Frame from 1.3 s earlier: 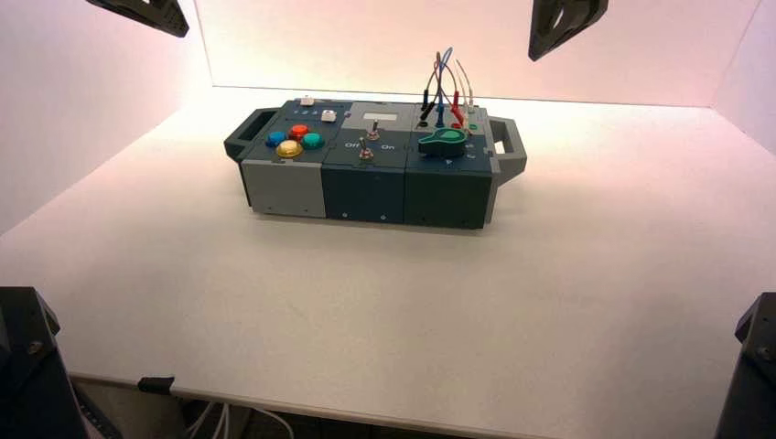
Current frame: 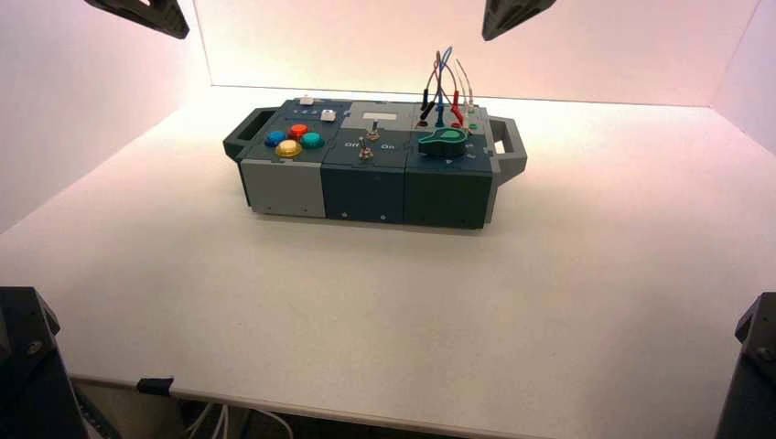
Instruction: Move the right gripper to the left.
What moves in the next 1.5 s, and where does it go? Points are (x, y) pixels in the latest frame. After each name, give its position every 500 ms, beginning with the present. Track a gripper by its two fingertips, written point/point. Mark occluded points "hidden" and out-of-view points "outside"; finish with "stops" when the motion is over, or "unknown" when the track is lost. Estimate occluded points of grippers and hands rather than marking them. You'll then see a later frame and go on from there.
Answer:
robot's right gripper: (490, 28)/(490, 28) (442, 31)/(443, 31) (389, 35)/(389, 35) (352, 46)/(352, 46)

